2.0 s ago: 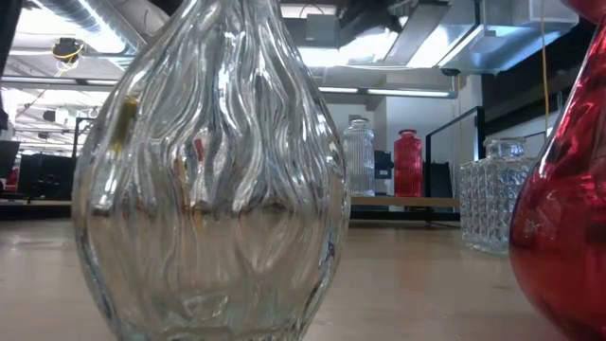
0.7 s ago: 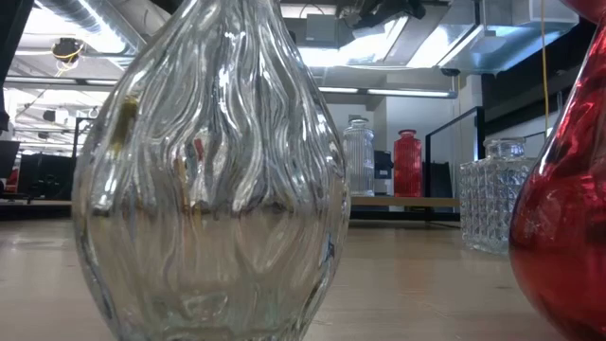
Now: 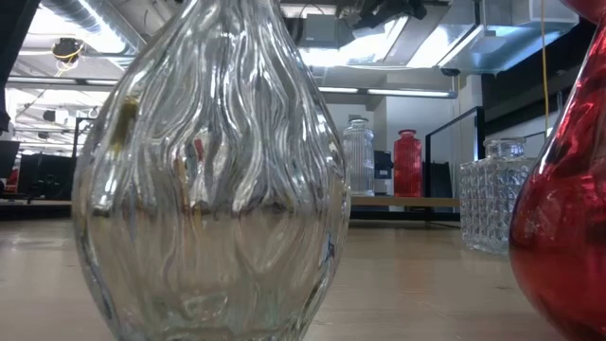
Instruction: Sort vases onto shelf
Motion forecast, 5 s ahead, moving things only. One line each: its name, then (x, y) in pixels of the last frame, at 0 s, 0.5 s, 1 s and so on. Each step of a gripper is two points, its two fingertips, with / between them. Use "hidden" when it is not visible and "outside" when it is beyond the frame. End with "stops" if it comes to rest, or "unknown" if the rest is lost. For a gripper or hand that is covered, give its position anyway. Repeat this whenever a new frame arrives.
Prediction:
robot's left gripper: (298, 128)/(298, 128) (235, 117)/(235, 117) (192, 148)/(193, 146) (175, 173)/(183, 171) (163, 170)/(164, 169) (222, 22)/(222, 21) (289, 22)/(289, 22) (293, 83)/(293, 82) (299, 124)/(300, 124) (303, 135)/(303, 133) (308, 134)/(309, 132)
robot's right gripper: (365, 21)/(370, 28) (366, 23)/(372, 30) (363, 27)/(369, 33) (363, 29)/(369, 35) (366, 29)/(372, 36) (366, 29)/(372, 36) (387, 41)/(392, 45) (406, 20)/(411, 25) (415, 9)/(421, 14) stops

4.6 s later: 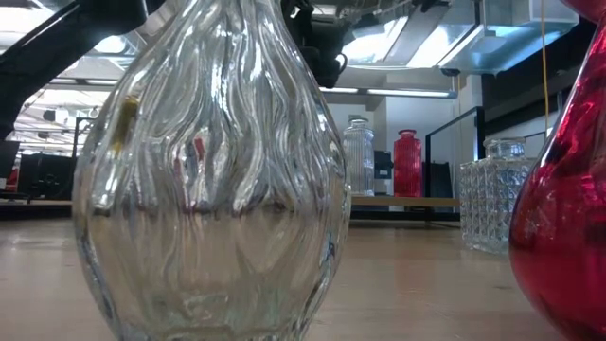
robot's left gripper: (303, 135)/(304, 133) (307, 132)/(308, 130) (298, 105)/(298, 104) (306, 125)/(306, 125) (310, 131)/(310, 131) (308, 130)/(308, 130) (305, 133)/(305, 133) (273, 82)/(273, 82) outside (216, 48)/(216, 48) (206, 47)/(206, 47)
robot's right gripper: (415, 9)/(421, 14) (415, 9)/(421, 14) (415, 9)/(421, 14) (414, 8)/(420, 14) (414, 7)/(420, 13) (414, 7)/(420, 13) (414, 7)/(420, 13) outside/(412, 1) outside (537, 23)/(522, 50) (526, 109)/(500, 132)

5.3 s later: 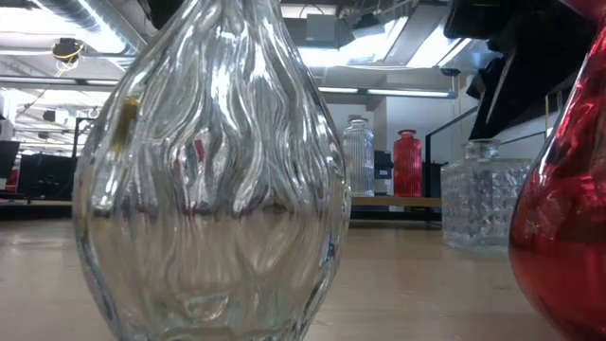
square clear glass vase: (486, 199) (483, 198) (486, 219) (486, 219) (486, 219) (486, 219) (485, 216) (484, 214) (469, 209) (406, 170) (369, 129)
robot's left gripper: (205, 47)/(205, 47) (206, 47)/(206, 47) (206, 49)/(206, 49) (206, 60)/(206, 60) (212, 50)/(212, 50) (215, 49)/(215, 49) stops
robot's right gripper: (492, 129)/(479, 143) (474, 147)/(466, 157) (487, 145)/(477, 159) (476, 119)/(506, 144) (421, 137)/(486, 171) (456, 146)/(540, 166) (430, 198)/(498, 214) (457, 213)/(533, 224) (438, 218)/(486, 230) (384, 162)/(417, 172) (356, 100)/(379, 106)

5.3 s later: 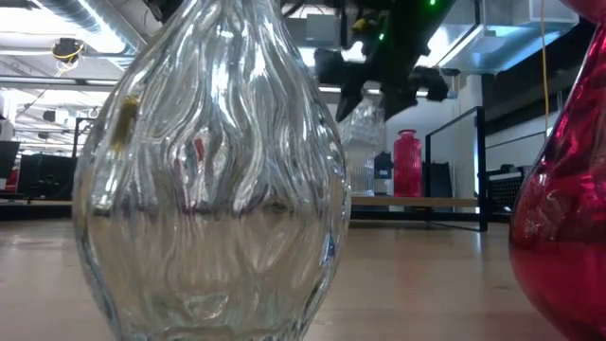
square clear glass vase: (364, 135) (364, 151) (363, 162) (362, 165) (364, 169) (365, 170) (365, 170) (365, 170) (359, 170) stops
robot's right gripper: (346, 119)/(370, 123) (352, 142)/(377, 146) (346, 156)/(371, 159) (347, 160)/(372, 161) (342, 167)/(376, 168) (338, 133)/(376, 132) (383, 89)/(403, 94) (389, 167)/(390, 167) (364, 175)/(364, 175) (370, 146)/(370, 146) outside

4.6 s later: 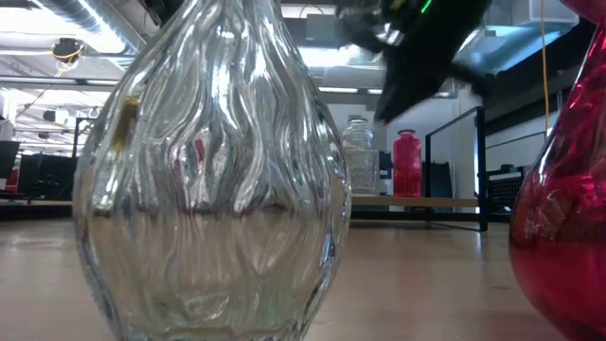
round red glass vase: (589, 189) (589, 189) (589, 189) (589, 189) (592, 175) (535, 173) (447, 149) (407, 122) (421, 145) (419, 167) (413, 171)
robot's left gripper: (217, 60)/(217, 60) (224, 62)/(224, 62) (220, 78)/(220, 78) stops
robot's right gripper: (383, 120)/(383, 120) outside outside/(536, 23) outside/(521, 68) outside/(555, 109) (466, 166)/(458, 165) (395, 114)/(408, 117) (390, 103)/(403, 106) (408, 134)/(420, 136) (414, 151)/(425, 153) (398, 156)/(410, 157)

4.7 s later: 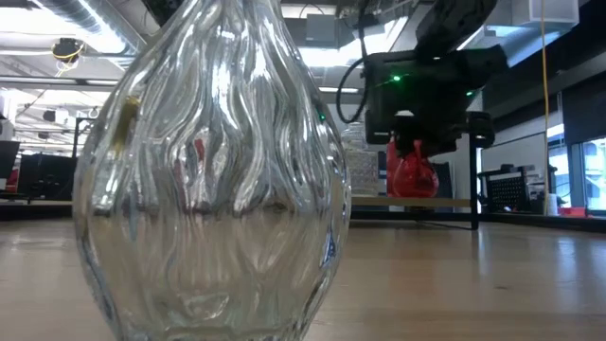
square clear glass vase: (356, 170) (356, 170) (356, 170) (356, 170) (356, 170) (356, 170) (356, 170) (353, 170) (344, 170) (349, 170) (354, 170)
round red glass vase: (415, 171) (412, 170) (410, 169) (408, 169) (408, 169) (408, 169) (408, 169) (406, 168) (401, 167) (408, 166) (411, 167)
robot's left gripper: (216, 76)/(216, 76) (216, 76)/(216, 76) (216, 76)/(216, 76) (215, 76)/(215, 76) (203, 98)/(203, 98) (211, 98)/(211, 98) stops
robot's right gripper: (405, 155)/(417, 156) (397, 158)/(412, 159) (389, 149)/(418, 150) (389, 72)/(417, 75) (468, 80)/(484, 83) (468, 108)/(496, 119) (457, 127)/(477, 135) (454, 131)/(457, 133) (451, 125)/(452, 126) (459, 127)/(460, 127) (462, 129)/(462, 130)

